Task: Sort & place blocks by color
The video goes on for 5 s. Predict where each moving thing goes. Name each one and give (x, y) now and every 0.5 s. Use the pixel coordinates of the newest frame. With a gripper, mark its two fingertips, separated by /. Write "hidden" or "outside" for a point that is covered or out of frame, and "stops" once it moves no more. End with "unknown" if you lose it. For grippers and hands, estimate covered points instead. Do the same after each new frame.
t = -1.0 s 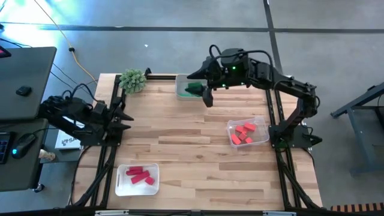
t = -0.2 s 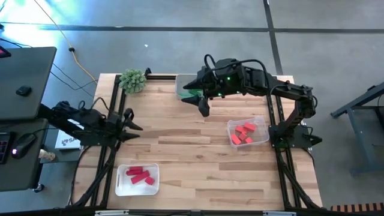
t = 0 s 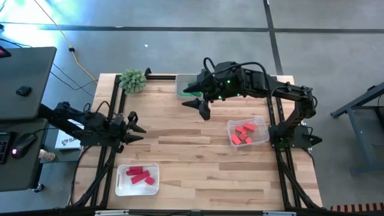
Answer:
robot's right gripper: (182, 103)/(184, 91) (199, 107)/(201, 96) (228, 102)/(231, 92) (240, 114)/(242, 105) (245, 124)/(244, 115) (242, 130)/(241, 121) stops

